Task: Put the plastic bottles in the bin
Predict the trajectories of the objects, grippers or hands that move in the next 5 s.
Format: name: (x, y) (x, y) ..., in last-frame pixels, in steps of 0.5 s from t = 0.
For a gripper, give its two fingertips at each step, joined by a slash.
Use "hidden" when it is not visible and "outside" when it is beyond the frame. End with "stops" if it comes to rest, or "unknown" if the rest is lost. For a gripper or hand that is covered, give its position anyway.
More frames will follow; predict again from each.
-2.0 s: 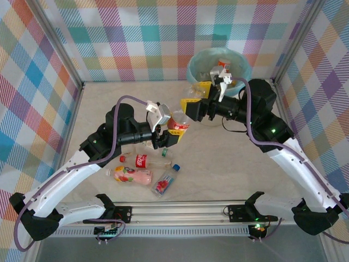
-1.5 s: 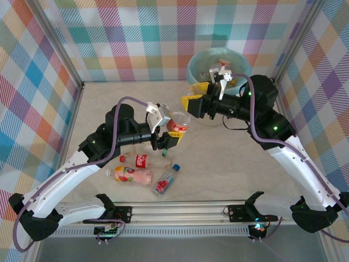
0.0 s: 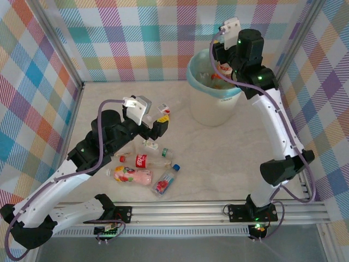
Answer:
large clear bottle with red label: (225, 63) hidden hidden hidden hidden (226, 74) stops
robot's left gripper: (147, 101)/(167, 116) (151, 104)/(171, 118) (154, 106)/(173, 120) (154, 106)/(173, 121) (154, 106)/(173, 121) (155, 106)/(174, 120) (155, 107)/(174, 120) (144, 108)/(165, 116) (140, 120)/(158, 124) (151, 105)/(165, 110) (156, 108)/(168, 112)
robot's right gripper: (215, 42)/(230, 36) (208, 50)/(222, 45) (211, 70)/(224, 66) (217, 71)/(231, 70) (214, 71)/(233, 71) (224, 65)/(235, 65) (220, 70)/(231, 70) (210, 66)/(225, 66) (195, 105)/(208, 103) (194, 110)/(206, 107) (195, 109)/(208, 105)

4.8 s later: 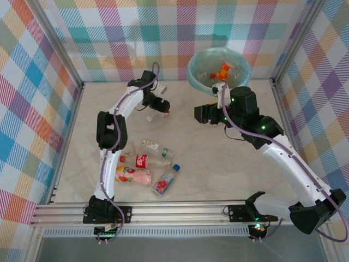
clear water bottle with white cap and red-white label: (164, 110) (165, 110) (164, 109) (156, 100) (152, 88) (161, 93) (161, 96) (160, 99) (169, 95) (199, 56) (208, 55)
robot's left gripper: (154, 106)/(166, 110) (159, 109)/(169, 113) (159, 112)/(168, 115) (146, 103)/(156, 105) (139, 91)/(150, 94) (149, 99)/(157, 107) (153, 101)/(159, 110) (150, 105)/(157, 113) (150, 102)/(160, 115) (140, 97)/(153, 113) (141, 95)/(155, 110)
robot's right gripper: (195, 109)/(208, 105) (197, 109)/(210, 106) (205, 109)/(220, 104) (207, 108)/(222, 104) (204, 98)/(218, 93) (182, 81)/(191, 76) (170, 81)/(176, 75) (163, 83)/(170, 78) (173, 83)/(180, 78) (197, 47)/(211, 40) (205, 38)/(218, 33)

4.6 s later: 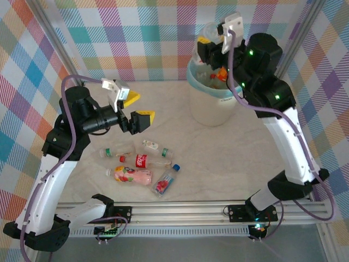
clear water bottle with white cap and red-white label: (206, 46) (208, 58) (210, 68) (210, 76) (208, 79) stops
orange-label bottle: (222, 73) (222, 74) (223, 76) (223, 80) stops
robot's left gripper: (140, 96)/(154, 112) (141, 95)/(156, 111) (143, 97)/(158, 112) (144, 98)/(158, 112) (144, 99)/(158, 113) (144, 98)/(159, 110) (142, 98)/(159, 107) (120, 110)/(140, 108) (115, 139)/(132, 134) (124, 157)/(141, 149) (121, 179)/(131, 161)
robot's right gripper: (201, 38)/(217, 31) (205, 41)/(217, 36) (203, 54)/(215, 51) (207, 60)/(219, 58) (206, 64)/(222, 63) (205, 54)/(223, 54) (203, 63)/(216, 63) (196, 65)/(212, 64) (184, 99)/(198, 93) (196, 111)/(211, 106) (195, 113)/(211, 108)

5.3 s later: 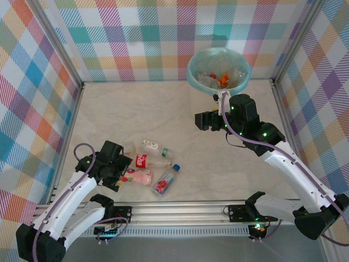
pink fruit-label bottle: (130, 175) (130, 175) (130, 174) (118, 163) (120, 120) (166, 125) (176, 130) (192, 110) (211, 74) (230, 56) (219, 61)
robot's left gripper: (120, 183)/(129, 164) (120, 182)/(127, 166) (122, 179)/(127, 168) (107, 169)/(113, 157) (109, 117)/(120, 112) (161, 116)/(171, 123) (175, 118)/(184, 128) (177, 118)/(187, 131) (170, 106)/(187, 125) (166, 106)/(184, 125) (159, 107)/(178, 125)
robot's right gripper: (196, 115)/(212, 111) (197, 116)/(213, 110) (196, 116)/(213, 110) (196, 116)/(213, 110) (190, 112)/(205, 105) (184, 107)/(195, 98) (179, 108)/(186, 103) (180, 107)/(184, 105) (205, 63)/(212, 60) (221, 30)/(228, 27) (212, 48)/(218, 45)

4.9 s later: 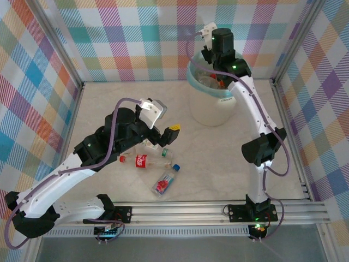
pink fruit-label bottle: (219, 61) (219, 64) (219, 67) (220, 69) (219, 70) (216, 72) stops
robot's left gripper: (159, 107)/(178, 125) (158, 108)/(177, 125) (158, 109)/(177, 125) (161, 110)/(180, 127) (160, 110)/(179, 126) (161, 110)/(180, 126) (161, 110)/(180, 126) (160, 111)/(180, 126) (136, 105)/(161, 111) (110, 146)/(126, 133) (121, 169)/(132, 151)
robot's right gripper: (213, 44)/(219, 41) (214, 50)/(220, 47) (217, 48)/(224, 46) (214, 45)/(220, 43) (209, 59)/(216, 57) (202, 64)/(214, 61) (201, 61)/(215, 59) (202, 66)/(212, 65) (204, 57)/(218, 56) (192, 93)/(205, 91) (192, 103)/(204, 102)

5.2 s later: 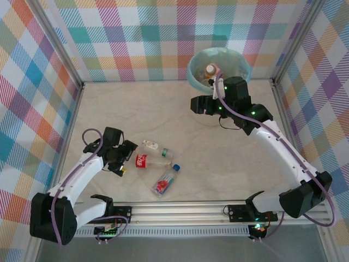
Coca-Cola bottle with red cap: (146, 161) (146, 161) (145, 159) (136, 139) (134, 106) (146, 88) (157, 82) (175, 71) (226, 39) (225, 56) (223, 73)
robot's left gripper: (126, 168)/(135, 150) (133, 169)/(141, 154) (134, 165)/(138, 154) (123, 153)/(126, 142) (117, 109)/(120, 100) (135, 90)/(135, 81) (142, 93)/(141, 83) (135, 99)/(136, 79) (117, 107)/(128, 92) (119, 112)/(132, 97) (121, 114)/(135, 99)
robot's right gripper: (191, 102)/(204, 101) (191, 104)/(204, 103) (191, 104)/(204, 103) (190, 105)/(202, 103) (182, 99)/(189, 100) (170, 84)/(176, 86) (165, 78)/(172, 79) (173, 65)/(184, 63) (222, 36)/(240, 33) (220, 59)/(235, 55) (216, 67)/(228, 64)

